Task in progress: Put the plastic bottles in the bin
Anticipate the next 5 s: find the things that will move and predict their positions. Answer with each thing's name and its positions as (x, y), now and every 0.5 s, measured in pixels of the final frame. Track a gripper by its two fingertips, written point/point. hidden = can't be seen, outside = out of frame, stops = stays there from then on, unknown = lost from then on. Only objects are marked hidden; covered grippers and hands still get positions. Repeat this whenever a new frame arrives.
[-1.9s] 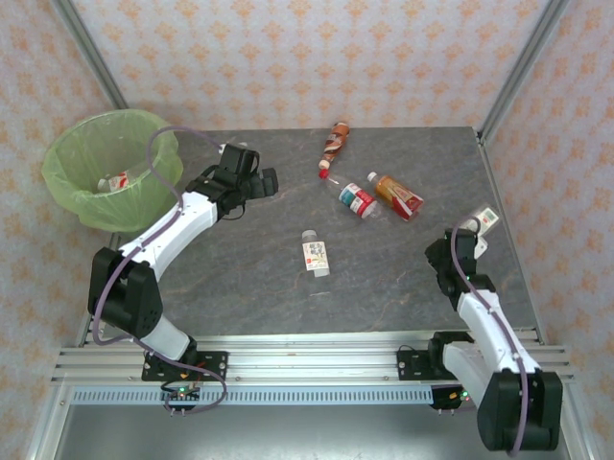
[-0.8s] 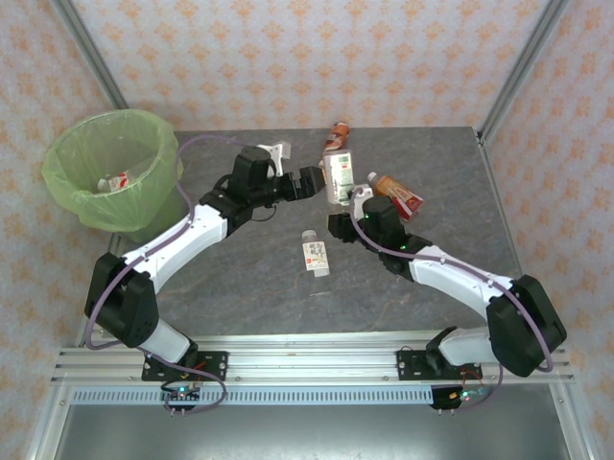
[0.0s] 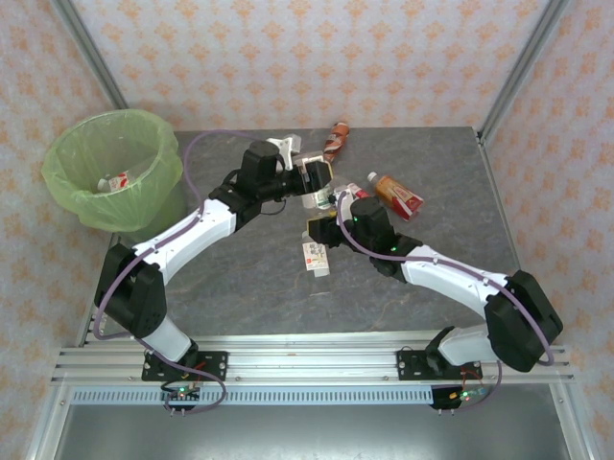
clear bottle with green and white label: (317, 193) (315, 193) (307, 191) (284, 188) (243, 179) (194, 166) (164, 158) hidden hidden hidden hidden
robot's left gripper: (312, 175)/(330, 171) (312, 175)/(327, 172) (305, 175)/(320, 172) (274, 171)/(291, 166) (240, 163)/(259, 159) (168, 130)/(192, 123) (98, 110)/(122, 98) (88, 108)/(111, 98) (100, 133)/(123, 122) (110, 141)/(147, 122) (122, 126)/(160, 108)
robot's right gripper: (309, 222)/(320, 217) (308, 222)/(327, 214) (315, 221)/(344, 210) (334, 205)/(367, 204) (340, 206)/(374, 208) (341, 205)/(375, 208) (343, 203)/(377, 207) (346, 204)/(380, 209) (351, 204)/(385, 211) stops

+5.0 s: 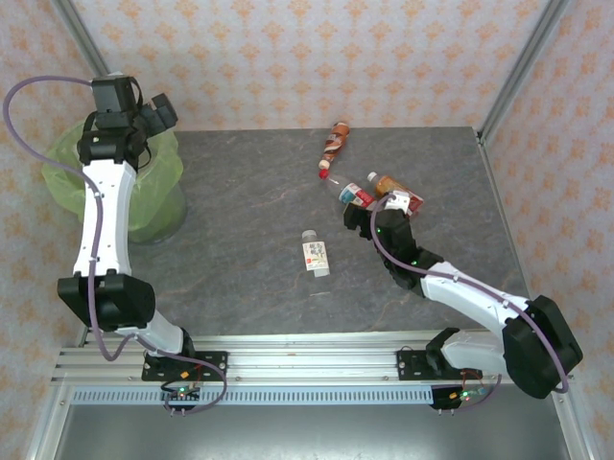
red-capped water bottle: (351, 195) (351, 195) (351, 195) (351, 195) (351, 195) (349, 196) (350, 195) (354, 192) (358, 189) (349, 176) (330, 179)
robot's left gripper: (122, 125)/(160, 108) (145, 119)/(180, 104) (162, 126)/(194, 113) (177, 146)/(207, 135) (180, 151)/(209, 139) (182, 152)/(210, 139) (186, 153)/(214, 140) (195, 154)/(223, 142) (223, 160)/(250, 149) (271, 168)/(296, 160) (301, 150)/(324, 147)
robot's right gripper: (355, 204)/(387, 212) (368, 208)/(400, 215) (359, 217)/(391, 213) (360, 213)/(389, 203) (357, 217)/(379, 207) (359, 218)/(375, 211) (359, 225)/(374, 217) (360, 222)/(376, 216) (358, 222)/(375, 220) (340, 205)/(354, 206) (319, 214)/(331, 213)

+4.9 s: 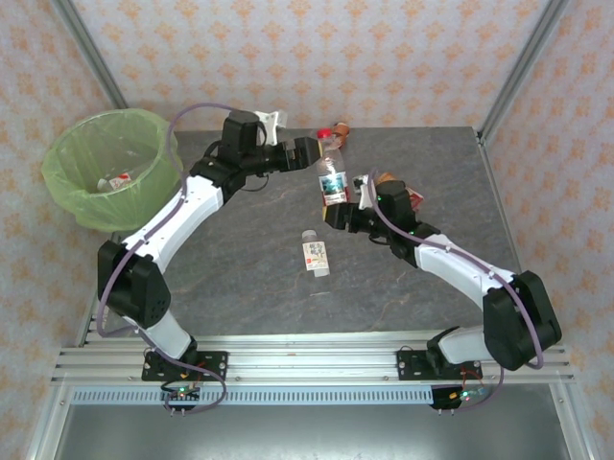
red-capped water bottle: (333, 178) (320, 184) (320, 185) (318, 186) (313, 188) (301, 187) (267, 176) (222, 151) (169, 125) hidden hidden
robot's left gripper: (295, 154)/(320, 149) (308, 135)/(324, 134) (310, 138)/(321, 137) (310, 137)/(319, 136) (305, 139)/(314, 138) (292, 140)/(302, 140) (254, 130)/(265, 129) (188, 92)/(203, 90) (130, 59)/(148, 58) (53, 68)/(71, 64) (50, 99)/(65, 96)
robot's right gripper: (324, 211)/(337, 211) (314, 217)/(326, 215) (314, 219)/(325, 217) (313, 218)/(325, 216) (317, 213)/(340, 208) (334, 205)/(362, 205) (365, 196)/(396, 206) (374, 196)/(403, 211) (378, 196)/(406, 211) (381, 196)/(409, 211) (384, 197)/(412, 213)

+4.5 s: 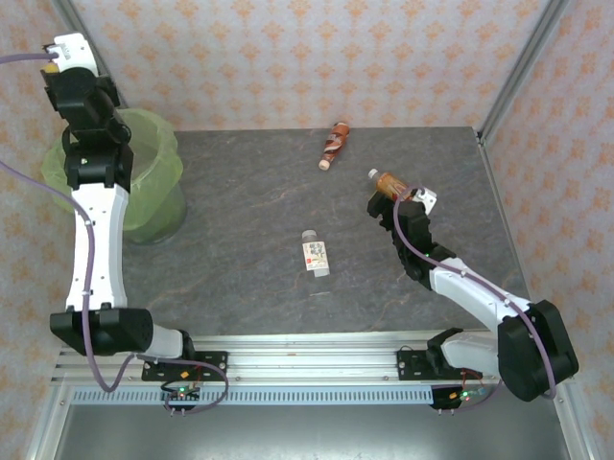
robot's left gripper: (52, 68)/(70, 65) (50, 99)/(65, 96) (59, 132)/(82, 126) (58, 129)/(98, 116) (80, 115)/(122, 103) (86, 103)/(129, 83) (128, 118)/(161, 95) (162, 125)/(189, 102) (174, 148)/(200, 126) (169, 153)/(198, 132) (170, 158)/(199, 137)
robot's right gripper: (381, 196)/(409, 211) (384, 197)/(412, 213) (389, 198)/(417, 215) (389, 201)/(417, 217) (388, 203)/(416, 219) (381, 204)/(412, 216) (410, 192)/(444, 200) (402, 199)/(435, 197) (399, 199)/(429, 191) (392, 203)/(419, 194) (391, 211)/(416, 201)

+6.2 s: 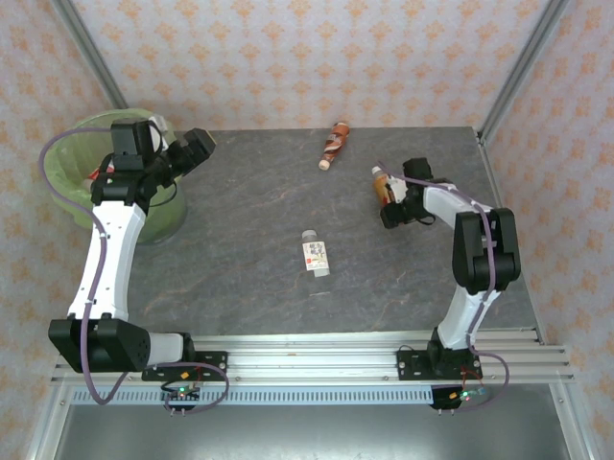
tea bottle with gold and red label: (389, 195) (389, 186) (379, 181) (357, 178) (335, 177) (323, 176) (319, 176) (306, 174) (276, 169) (200, 149) (137, 132)
robot's left gripper: (182, 164)/(208, 142) (203, 162)/(229, 143) (247, 163)/(274, 151) (283, 164)/(310, 157) (304, 168)/(330, 163) (312, 167)/(337, 163) (320, 163)/(339, 160) (315, 164)/(333, 161) (270, 149)/(291, 143) (180, 121)/(205, 110) (82, 115)/(104, 95)
robot's right gripper: (388, 220)/(406, 214) (386, 216)/(405, 211) (368, 206)/(388, 202) (346, 207)/(365, 203) (322, 204)/(340, 199) (312, 203)/(329, 197) (308, 204)/(324, 199) (304, 205)/(329, 196) (324, 191)/(353, 186) (356, 182)/(387, 192) (355, 188)/(385, 199)

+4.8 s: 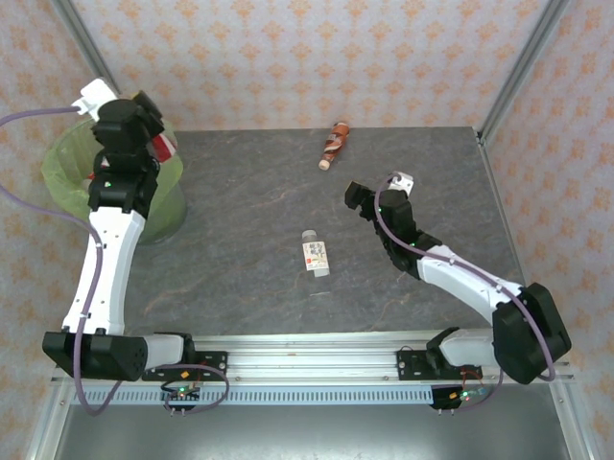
tea bottle with gold and red label: (153, 137) (112, 126) (127, 143) (137, 146) stops
robot's left gripper: (111, 116)/(135, 99) (63, 114)/(81, 92) (90, 132)/(107, 110) (98, 135)/(122, 106) (120, 119)/(150, 91) (208, 155)/(243, 138) (278, 213)/(314, 204) (298, 242)/(332, 238) (300, 260)/(333, 258) (302, 263)/(328, 260) (305, 262)/(326, 260)
robot's right gripper: (356, 185)/(387, 196) (356, 187)/(386, 199) (358, 189)/(389, 200) (357, 190)/(389, 198) (351, 194)/(383, 201) (360, 194)/(391, 205) (376, 206)/(406, 220) (382, 208)/(413, 220) (384, 211)/(415, 223) stops

